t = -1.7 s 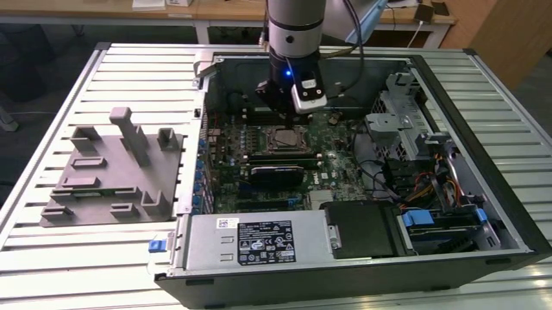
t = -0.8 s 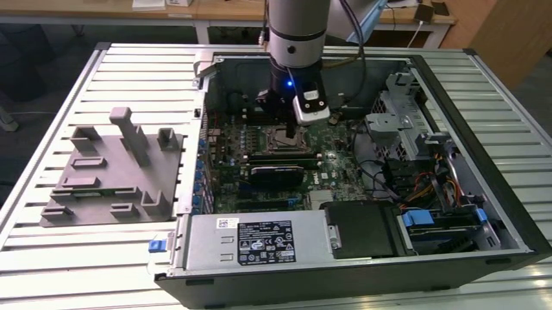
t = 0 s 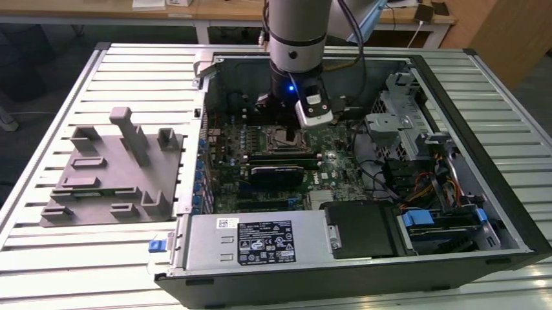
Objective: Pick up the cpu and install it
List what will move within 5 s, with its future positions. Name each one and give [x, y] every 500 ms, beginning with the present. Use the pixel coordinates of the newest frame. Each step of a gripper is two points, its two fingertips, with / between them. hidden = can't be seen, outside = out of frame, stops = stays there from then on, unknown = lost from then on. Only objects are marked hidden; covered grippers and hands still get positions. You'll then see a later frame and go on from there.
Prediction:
gripper: [290, 142]/[290, 142] [290, 142]/[290, 142] [290, 143]/[289, 143] [288, 145]/[288, 145] [285, 147]/[285, 147] [282, 149]/[282, 149] [280, 151]/[280, 151] [276, 152]/[275, 152] stops

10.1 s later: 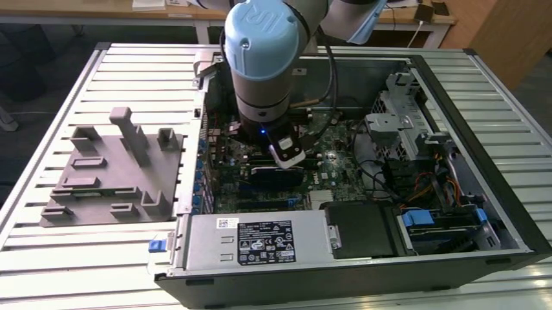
gripper: [265, 152]/[265, 152] [265, 151]/[265, 151] [265, 146]/[265, 146] [265, 139]/[265, 139] [266, 139]/[265, 139] [269, 142]/[268, 142] [275, 143]/[275, 143] [280, 142]/[279, 142] [282, 140]/[282, 140] [285, 137]/[284, 137] [287, 133]/[286, 133]

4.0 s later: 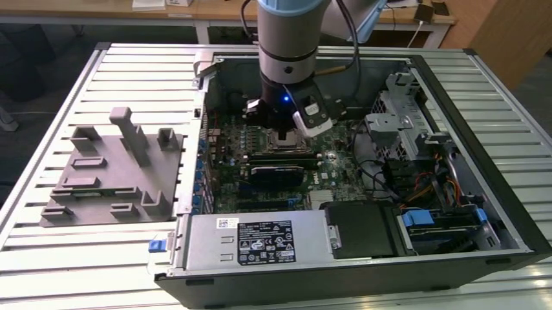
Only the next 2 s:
gripper: [282, 140]/[282, 140] [285, 137]/[284, 137] [287, 133]/[286, 133] [290, 131]/[290, 131] [291, 130]/[291, 130]

